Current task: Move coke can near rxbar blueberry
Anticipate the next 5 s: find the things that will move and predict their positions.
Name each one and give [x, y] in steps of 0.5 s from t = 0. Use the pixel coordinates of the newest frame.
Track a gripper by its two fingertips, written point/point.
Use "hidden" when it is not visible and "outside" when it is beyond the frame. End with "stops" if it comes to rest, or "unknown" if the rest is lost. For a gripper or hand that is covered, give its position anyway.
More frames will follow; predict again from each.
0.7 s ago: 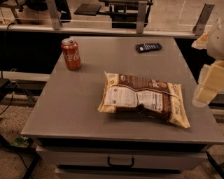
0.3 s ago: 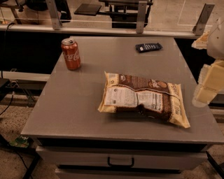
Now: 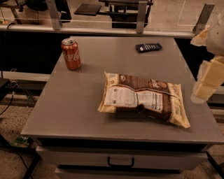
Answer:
red coke can: [71, 55] [71, 55] [71, 55] [71, 55] [71, 55] [71, 55] [71, 55] [70, 56] [77, 51] [88, 44] [100, 42]
robot gripper: [197, 101]/[191, 43] [175, 80]/[175, 26] [145, 64]/[148, 17] [114, 56]/[120, 17] [91, 57]/[100, 22] [72, 61]/[82, 33] [63, 63]/[71, 40] [64, 59]/[70, 44] [72, 53]/[76, 41] [83, 45]/[87, 34] [95, 42]/[98, 31]

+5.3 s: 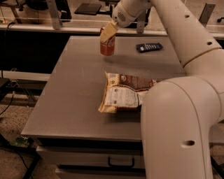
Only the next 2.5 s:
red coke can: [107, 41] [115, 41] [123, 40] [128, 40] stops
robot gripper: [102, 41]/[106, 31] [109, 40]/[113, 30] [117, 39]/[120, 29] [121, 39]/[125, 30] [122, 41]/[125, 31] [123, 41]/[126, 31]

